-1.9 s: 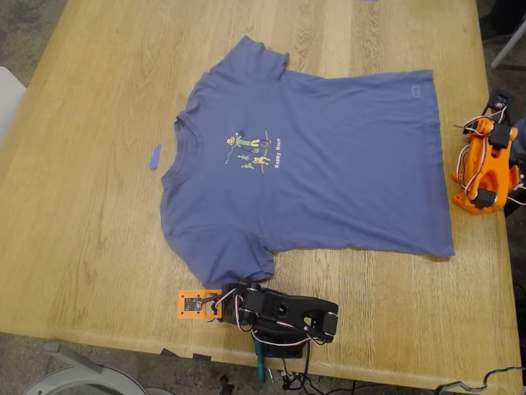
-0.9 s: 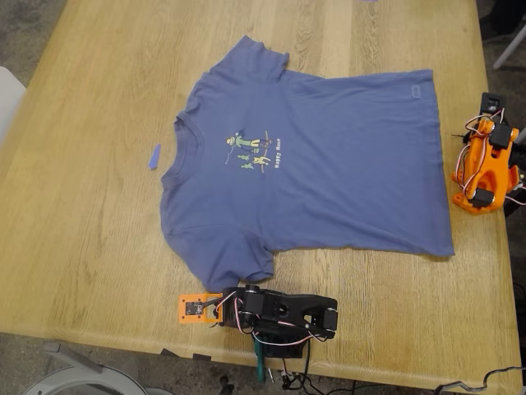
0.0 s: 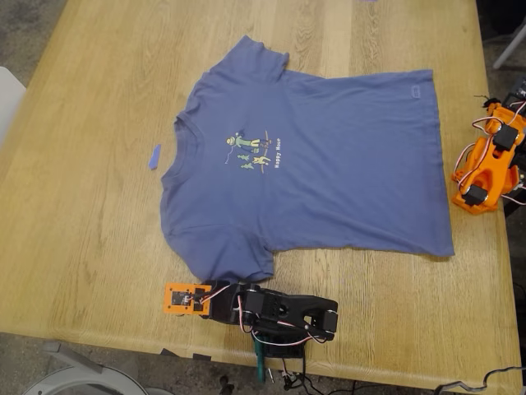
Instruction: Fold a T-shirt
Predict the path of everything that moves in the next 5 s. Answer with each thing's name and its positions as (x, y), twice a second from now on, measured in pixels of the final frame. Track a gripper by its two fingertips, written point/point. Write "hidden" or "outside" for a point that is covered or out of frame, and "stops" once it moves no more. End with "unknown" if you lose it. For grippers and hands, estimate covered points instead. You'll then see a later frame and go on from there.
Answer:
left gripper: (186, 308)/(188, 300) (185, 314)/(184, 291) (175, 311)/(186, 280) (166, 307)/(188, 269) (162, 301)/(192, 261) (162, 292)/(196, 254) (166, 282)/(203, 243) (177, 274)/(216, 233) (187, 268)/(224, 225) (187, 253)/(222, 214) (187, 216)/(220, 188)
right gripper: (489, 102)/(498, 104) (482, 91)/(503, 97) (475, 92)/(500, 95) (469, 93)/(497, 93) (458, 97)/(489, 93) (444, 103)/(476, 95) (435, 115)/(468, 104) (428, 125)/(454, 107) (417, 137)/(430, 111) (400, 158)/(409, 131) (379, 180)/(385, 152)

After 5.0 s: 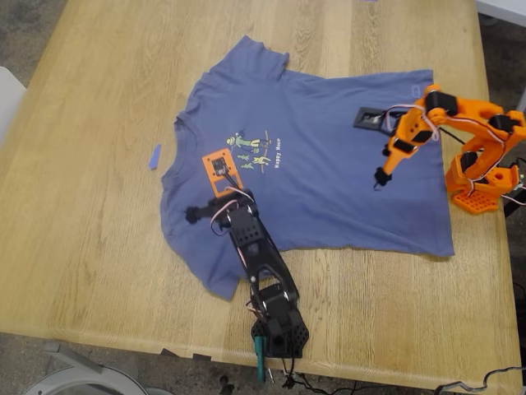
left gripper: (187, 216)/(220, 188) (172, 206)/(205, 179) (158, 206)/(192, 180) (147, 206)/(180, 180) (155, 197)/(185, 176) (156, 192)/(182, 175) (165, 188)/(178, 176) (167, 186)/(176, 177) (166, 186)/(178, 176) stops
right gripper: (379, 180)/(385, 152) (349, 196)/(357, 168) (345, 199)/(353, 172) (346, 202)/(354, 175) (348, 207)/(354, 179) (345, 201)/(352, 176) (339, 194)/(347, 175) (336, 193)/(343, 176) stops

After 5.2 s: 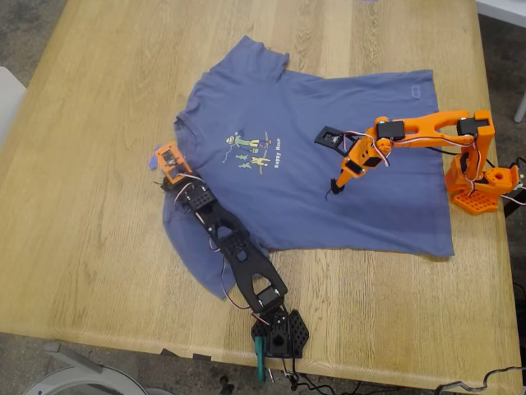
blue T-shirt: (298, 165) (297, 165) (297, 165) (297, 165) (297, 164) (297, 164) (297, 163) (301, 160) (309, 156) (318, 152) (328, 149)
left gripper: (164, 185)/(176, 176) (166, 186)/(173, 179) (166, 186)/(173, 179) (166, 186)/(173, 179) (170, 186)/(177, 180) (177, 187)/(183, 182) (183, 188)/(190, 183) (205, 183)/(211, 179) (236, 173)/(243, 170) (270, 164)/(278, 163) (307, 155)/(315, 155)
right gripper: (334, 190)/(341, 177) (333, 190)/(339, 177) (321, 192)/(330, 172) (321, 202)/(326, 178) (318, 201)/(322, 180) (315, 198)/(318, 182) (311, 195)/(314, 184) (310, 186)/(313, 178) (311, 174)/(313, 168) (314, 159)/(316, 153) (320, 143)/(320, 136)

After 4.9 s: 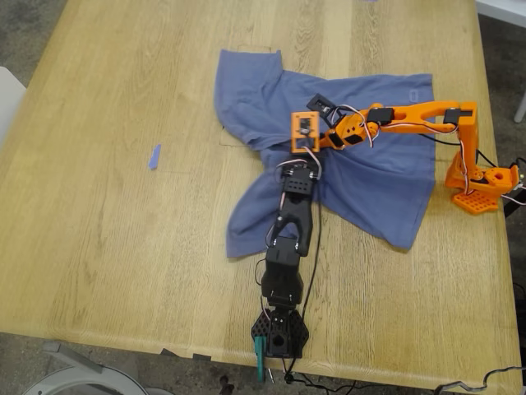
blue T-shirt: (325, 149) (338, 147) (344, 144) (348, 143) (352, 142) stops
left gripper: (298, 156)/(307, 156) (341, 149)/(349, 151) (374, 154)/(381, 157) (391, 159)/(398, 163) (401, 163)/(409, 168) (404, 169)/(414, 176) (407, 174)/(420, 184) (407, 177)/(431, 193) (401, 173)/(426, 194) (404, 172)/(420, 195) (400, 174)/(416, 193)
right gripper: (317, 146)/(318, 140) (330, 128)/(330, 122) (335, 120)/(335, 115) (339, 119)/(339, 113) (342, 119)/(342, 113) (344, 119)/(344, 113) stops

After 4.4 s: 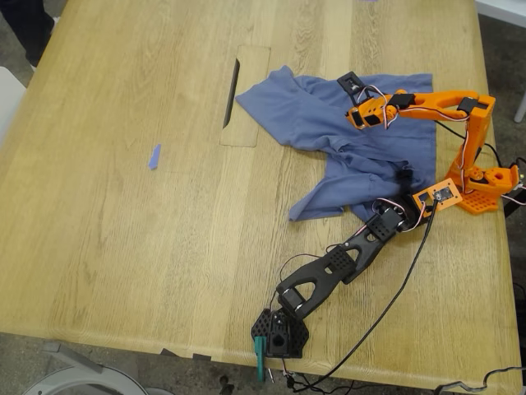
blue T-shirt: (355, 142) (355, 142) (355, 142) (353, 141) (347, 139) (340, 138) (335, 136) (330, 131) (331, 133) (331, 136) (341, 132)
left gripper: (404, 172)/(421, 196) (401, 174)/(417, 193) (397, 176)/(413, 191) (391, 175)/(404, 186) (379, 169)/(389, 177) (365, 162)/(372, 168) (356, 148)/(364, 153) (349, 129)/(358, 134) (346, 120)/(357, 125) (343, 110)/(355, 115) (340, 104)/(356, 114)
right gripper: (347, 118)/(347, 112) (348, 119)/(348, 113) (349, 120)/(349, 114) (350, 121)/(350, 115) (351, 123)/(351, 117) (351, 125)/(351, 119) (353, 122)/(353, 115) (362, 111)/(362, 104) (361, 93)/(362, 85) (359, 76)/(362, 66) (377, 58)/(381, 47)

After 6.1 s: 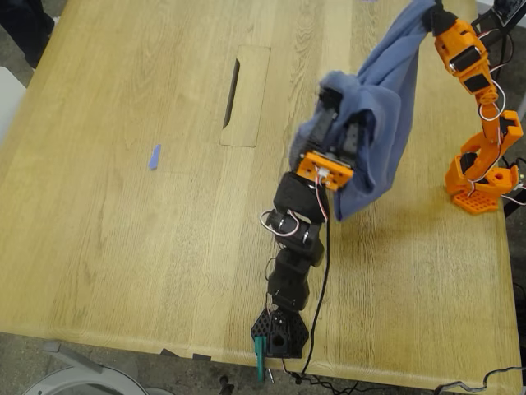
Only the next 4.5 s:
blue T-shirt: (367, 118) (389, 143) (402, 155) (403, 161) (396, 172) (379, 182) (360, 191) (347, 199) (336, 196) (332, 193)
left gripper: (332, 91)/(358, 115) (360, 126)/(385, 154) (388, 152)/(406, 185) (394, 169)/(410, 202) (370, 174)/(390, 200) (340, 180)/(360, 197) (313, 184)/(330, 195) (287, 181)/(299, 186) (268, 170)/(279, 171) (261, 164)/(272, 164)
right gripper: (427, 19)/(435, 6) (435, 46)/(443, 31) (445, 61)/(450, 44) (449, 72)/(452, 55) (441, 89)/(443, 72) (428, 99)/(430, 83) (399, 113)/(402, 99) (369, 125)/(372, 113) (346, 122)/(349, 113) (334, 119)/(337, 110)

